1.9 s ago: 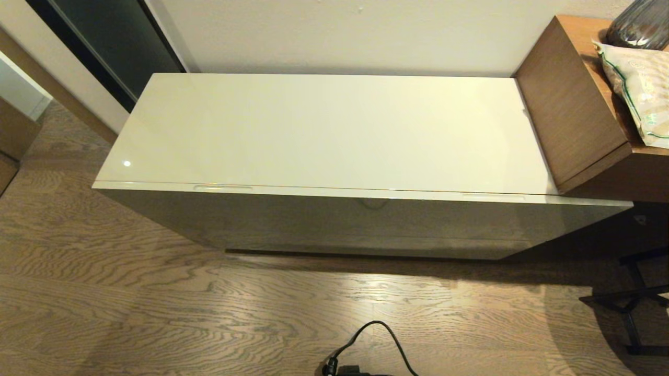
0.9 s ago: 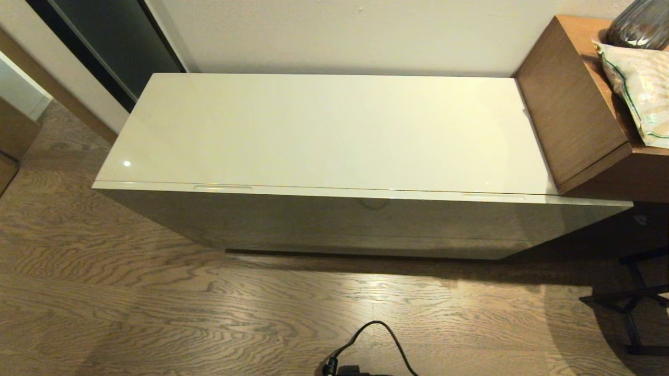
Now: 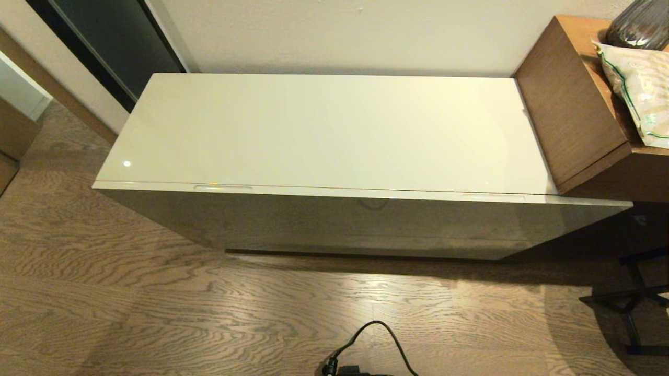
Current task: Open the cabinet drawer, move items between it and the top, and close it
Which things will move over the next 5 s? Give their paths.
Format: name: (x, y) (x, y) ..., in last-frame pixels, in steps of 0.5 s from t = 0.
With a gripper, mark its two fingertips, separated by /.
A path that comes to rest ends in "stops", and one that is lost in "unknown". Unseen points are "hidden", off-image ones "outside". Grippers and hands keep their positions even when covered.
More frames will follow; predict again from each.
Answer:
glossy cream cabinet drawer: (359, 206) (359, 206) (359, 206) (359, 206) (355, 212) (349, 230) (352, 257) (353, 278) stops
wrapped white slippers: hidden hidden hidden hidden hidden (447, 204) (455, 243) (460, 271) stops
wrapped white slippers: hidden hidden hidden hidden hidden (398, 220) (402, 262) (406, 293) stops
robot's right gripper: outside (625, 218)/(626, 218) (521, 207)/(523, 207) (507, 203)/(508, 204) (495, 228)/(497, 229) (496, 274)/(497, 275) (523, 330)/(524, 330) (547, 311)/(548, 311) (545, 290)/(547, 291) (501, 285)/(502, 285) (454, 303)/(455, 303)

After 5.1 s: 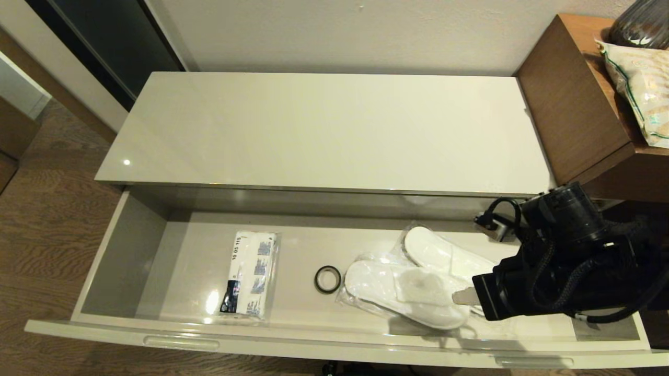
robot's right gripper: (452, 306)/(453, 306) (454, 312)/(455, 312) (455, 300)/(456, 299) (432, 282)/(450, 268) (394, 284)/(424, 253) (392, 300)/(432, 267) (436, 301)/(479, 279) (435, 277)/(471, 256) (435, 279)/(469, 255) (431, 282)/(465, 259) (438, 278)/(457, 264)

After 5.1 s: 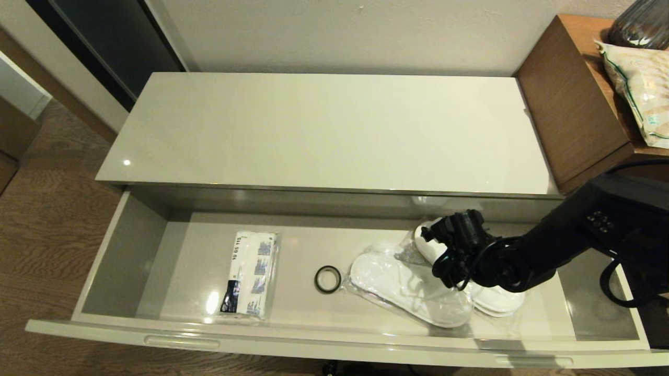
wrapped white slippers: (469, 268) (469, 268) (469, 268) (469, 268) (468, 268) (470, 266) (483, 260) (504, 256) (531, 254) (549, 223) (531, 180)
robot's right gripper: (441, 271)/(455, 260) (462, 237)/(463, 236) (458, 266)/(467, 259) (446, 284)/(468, 262) (439, 276)/(467, 253) (442, 282)/(465, 263) (457, 258)/(458, 258) (482, 240)/(483, 240) (519, 241)/(520, 240) (529, 192)/(531, 191) (505, 114)/(510, 111)

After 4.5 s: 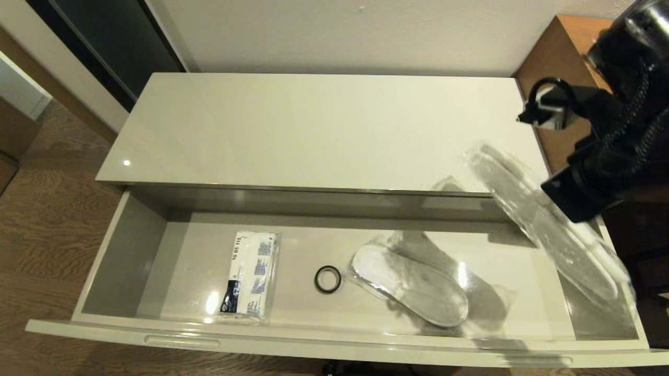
wrapped white slippers: (550, 226) (532, 182) (516, 145) stops
robot's right gripper: (533, 201)/(534, 200) (508, 114)/(509, 113) (491, 120)/(523, 102) (501, 194)/(537, 155) (495, 244)/(522, 194) (471, 265)/(486, 228) (440, 268)/(440, 267) (410, 293)/(419, 270) (382, 290)/(400, 259) (379, 294)/(400, 261) (381, 295)/(398, 268)

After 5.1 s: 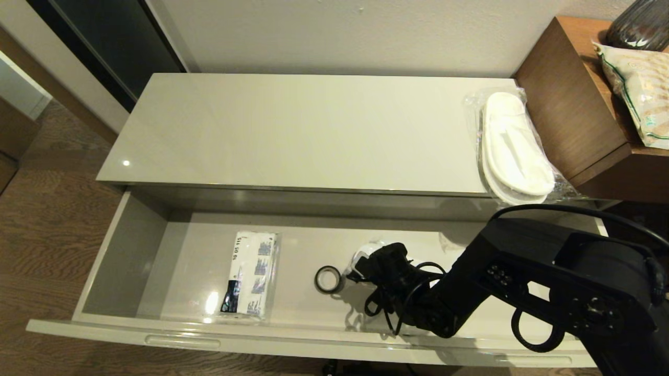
wrapped white slippers: (406, 285) (413, 266) (432, 257) (427, 255) (405, 256) (405, 256) (404, 256) (402, 258) (403, 261) (407, 261) (413, 258)
robot's right gripper: (384, 292)/(397, 270) (388, 253)/(388, 252) (415, 249)/(415, 248) (446, 256)/(447, 255) (473, 277)/(474, 275) (413, 259)/(431, 236) (400, 272)/(422, 242) (392, 270)/(414, 239) (395, 282)/(415, 249) (401, 278)/(412, 260) (409, 258)/(409, 257)

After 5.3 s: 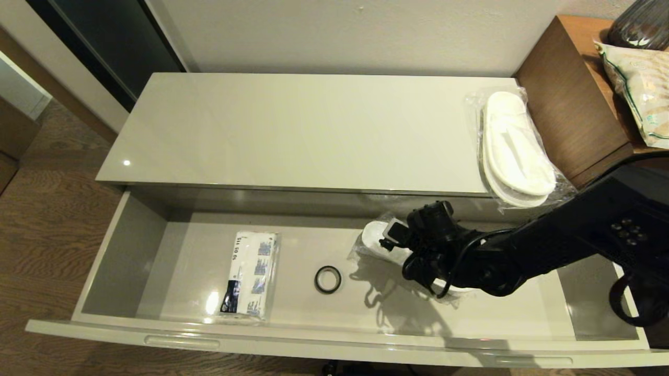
wrapped white slippers: (417, 258) (423, 263) (431, 198) (438, 128) (432, 131) stops
robot's right gripper: (416, 258)/(416, 257) (424, 266)/(425, 265) (437, 235)/(438, 234) (436, 134)/(437, 132) (425, 138)/(442, 123) (418, 116)/(452, 85) (417, 161)/(453, 113) (481, 209)/(523, 155) (608, 245)/(637, 213) outside outside

